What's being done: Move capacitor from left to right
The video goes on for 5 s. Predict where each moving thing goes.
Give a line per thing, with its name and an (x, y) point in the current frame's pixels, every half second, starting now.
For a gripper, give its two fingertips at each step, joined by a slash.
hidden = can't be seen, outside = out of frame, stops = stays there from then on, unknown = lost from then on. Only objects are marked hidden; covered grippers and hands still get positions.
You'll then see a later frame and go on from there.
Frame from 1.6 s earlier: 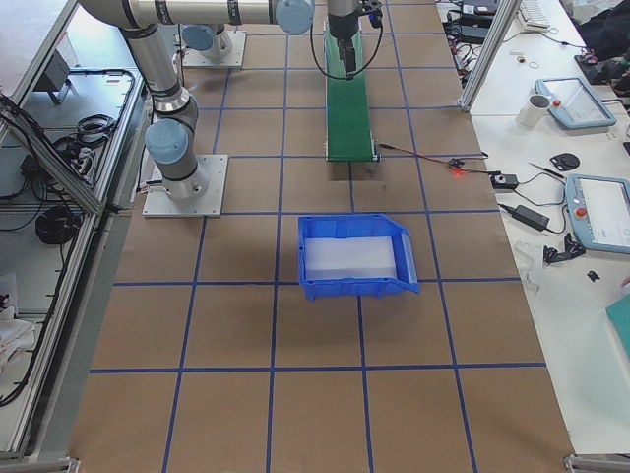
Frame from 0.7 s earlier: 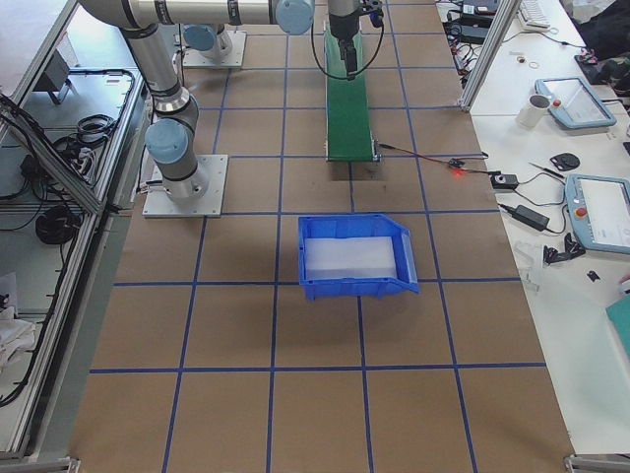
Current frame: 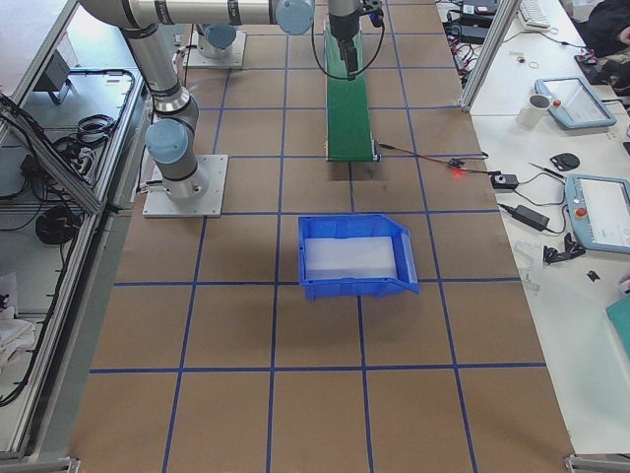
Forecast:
robot's left gripper: outside outside outside outside outside outside outside outside outside outside (335, 8)/(336, 13)

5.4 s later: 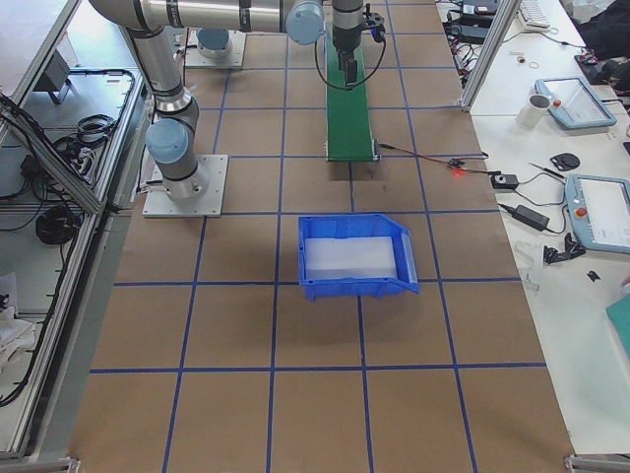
robot's left gripper: (342, 19)/(343, 23) (342, 22)/(343, 27) (342, 23)/(343, 28) (344, 25)/(345, 32) (344, 23)/(347, 35) outside/(338, 12) outside outside stops
robot's right gripper: (342, 71)/(349, 90) (343, 75)/(349, 95) (344, 83)/(349, 104) (346, 93)/(350, 114) (348, 94)/(352, 116) (351, 93)/(354, 114) (353, 96)/(357, 118) stops

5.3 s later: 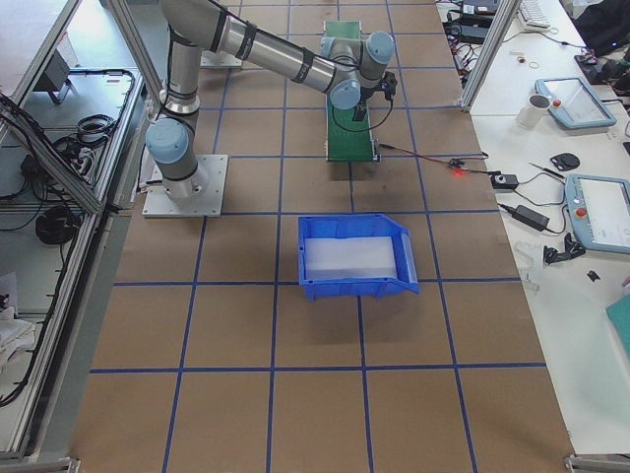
dark cylindrical capacitor: hidden hidden hidden hidden hidden hidden (355, 121) (358, 132) (361, 144) (357, 178) (350, 218)
robot's right gripper: (355, 98)/(355, 120) (354, 98)/(354, 120) (350, 101)/(350, 123) (349, 101)/(349, 123) (349, 101)/(349, 123) (349, 103)/(349, 125) (352, 116)/(352, 124) (355, 116)/(355, 123) (358, 119)/(360, 126) (351, 175)/(354, 184) (348, 221)/(351, 230)

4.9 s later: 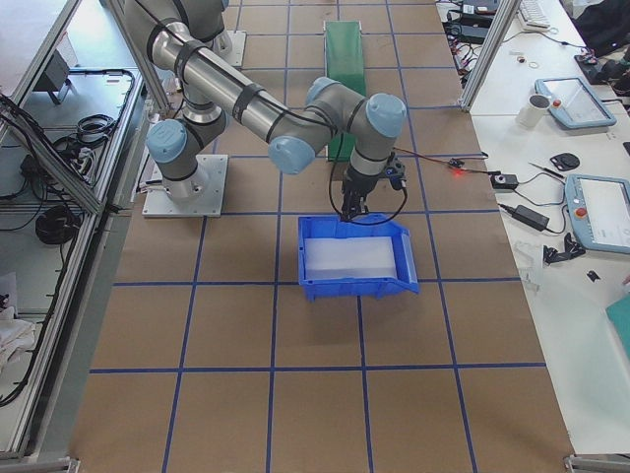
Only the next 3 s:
dark cylindrical capacitor: (349, 216) (352, 230) (354, 245) (356, 258) stops
robot's right gripper: (346, 213)/(349, 222) (351, 238)/(352, 247) (356, 250)/(356, 259) (357, 255)/(358, 264) (358, 249)/(360, 266) (341, 206)/(343, 231) (336, 152)/(335, 176)

